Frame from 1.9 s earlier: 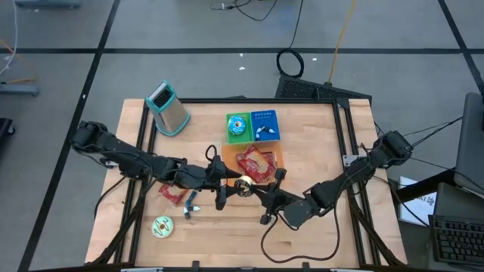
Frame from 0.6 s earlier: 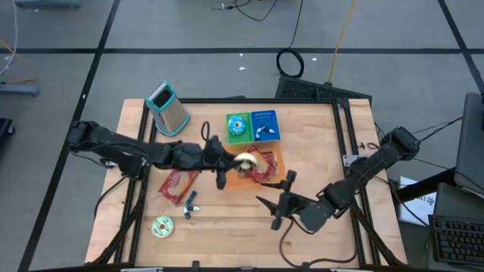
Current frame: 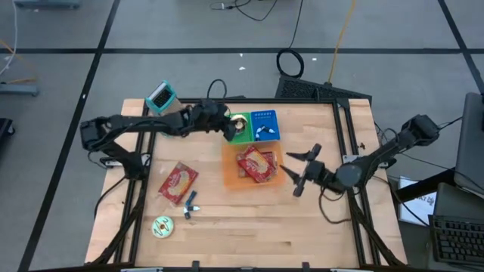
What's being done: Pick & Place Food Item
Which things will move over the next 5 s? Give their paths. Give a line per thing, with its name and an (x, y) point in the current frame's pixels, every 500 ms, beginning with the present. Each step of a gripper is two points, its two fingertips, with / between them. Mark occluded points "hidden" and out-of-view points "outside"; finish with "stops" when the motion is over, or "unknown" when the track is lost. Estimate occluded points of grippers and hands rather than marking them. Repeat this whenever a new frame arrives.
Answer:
robot's left gripper: (236, 120)/(237, 122) (239, 120)/(240, 121) (237, 121)/(238, 122) (237, 121)/(239, 121) (237, 122)/(239, 122) (238, 122)/(240, 123) (236, 117)/(242, 120) (236, 111)/(241, 117) (213, 161)/(212, 174) (182, 219)/(188, 228) (149, 222)/(160, 228)
robot's right gripper: (280, 164)/(285, 153) (287, 149)/(294, 138) (288, 142)/(295, 132) (288, 142)/(295, 132) (288, 142)/(295, 132) (288, 143)/(294, 134) stops

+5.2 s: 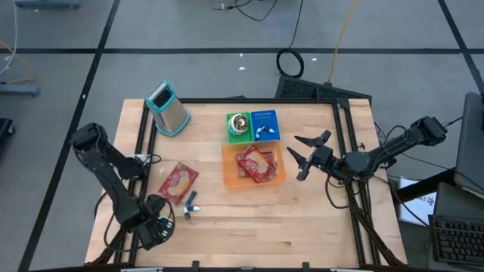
mint green donut: (163, 227) (163, 227) (163, 227) (191, 201) (218, 160) (234, 135) (239, 130) (240, 128) (242, 130) (241, 132) (239, 133)
robot's left gripper: (149, 219)/(160, 225) (153, 220)/(163, 225) (159, 223)/(164, 225) (188, 209)/(189, 210) (221, 155)/(222, 156) (230, 128)/(232, 129) (236, 124)/(238, 125) (239, 126)/(240, 126) (236, 124)/(242, 129) (233, 124)/(242, 131) (229, 127)/(239, 133)

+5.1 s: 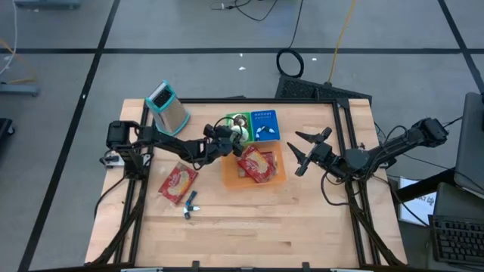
red snack packet: (178, 183) (178, 183) (178, 183) (178, 183) (178, 183) (178, 183) (178, 183) (178, 183) (178, 183) (179, 179) (195, 159)
robot's left gripper: (229, 127)/(239, 133) (230, 130)/(240, 135) (235, 135)/(244, 141) (233, 131)/(241, 139) (203, 151)/(212, 158) (174, 192)/(184, 199) (163, 187)/(174, 193) (167, 191)/(176, 195) (171, 194)/(171, 194) (174, 181)/(174, 181) (188, 165)/(188, 165)

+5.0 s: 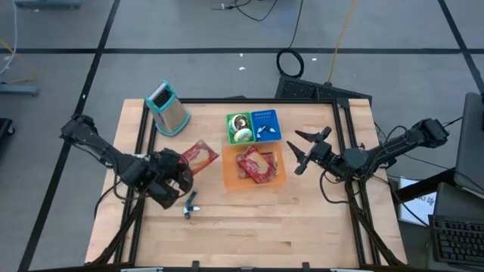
red snack packet: (195, 159) (234, 156) (249, 163) (256, 166) stops
robot's left gripper: (188, 165)/(188, 165) (223, 158)/(223, 158) (246, 163)/(246, 163) (250, 166)/(250, 166) (245, 163)/(246, 166) (227, 161)/(230, 167) (193, 190)/(198, 194) (184, 196)/(190, 199) (183, 198)/(189, 201) (184, 197)/(189, 200) (192, 185)/(195, 187)
robot's right gripper: (288, 140)/(295, 131) (288, 140)/(295, 131) (288, 140)/(295, 131) (287, 141)/(295, 131) (287, 141)/(295, 131) (287, 141)/(294, 131) (287, 142)/(294, 132) (286, 145)/(291, 135) (285, 145)/(291, 135) (285, 145)/(291, 135) (276, 162)/(279, 150)

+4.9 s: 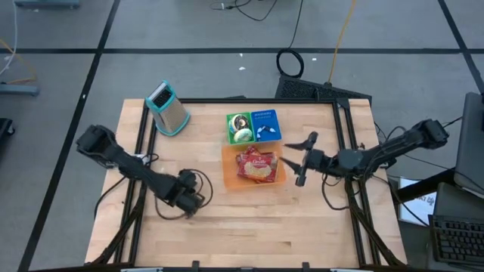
small black and teal tube: hidden hidden (232, 177) (235, 180) (237, 176) (240, 164) (244, 152) (258, 141) (270, 132) (266, 134) (265, 134)
robot's left gripper: (188, 190)/(190, 191) (215, 173)/(217, 176) (231, 181)/(231, 183) (233, 182)/(234, 185) (233, 182)/(234, 185) (235, 174)/(236, 186) (226, 155)/(231, 169) (214, 155)/(221, 165) (211, 151)/(219, 159) (212, 154)/(220, 161) (209, 190)/(211, 202)
robot's right gripper: (280, 155)/(284, 144) (261, 170)/(262, 159) (237, 183)/(236, 170) (236, 187)/(235, 176) (236, 183)/(235, 180) (236, 183)/(236, 179) (243, 158)/(243, 155) (264, 131)/(266, 129) (273, 127)/(275, 125) (268, 132)/(274, 126) (268, 133)/(274, 125)

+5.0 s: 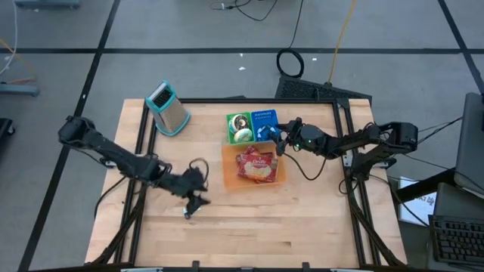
small white-capped bottle: (194, 209) (194, 209) (194, 209) hidden (220, 182) (230, 180) (243, 183) (256, 180) (259, 178) (258, 175) (256, 172)
robot's left gripper: (209, 190)/(211, 202) (195, 202)/(195, 216) (195, 200)/(196, 213) (196, 203)/(196, 208) (211, 189)/(212, 193) (236, 180)/(236, 183) (246, 186)/(245, 189) (261, 179)/(261, 182) (261, 180)/(261, 183) (261, 173)/(260, 176) (257, 169)/(257, 172)
robot's right gripper: (268, 133)/(274, 125) (268, 133)/(274, 125) (268, 133)/(274, 125) (268, 133)/(274, 126) (263, 143)/(266, 133) (258, 173)/(258, 160) (252, 185)/(250, 172) (253, 189)/(250, 176) (252, 186)/(251, 178) (251, 183)/(251, 177) (251, 181)/(251, 176)

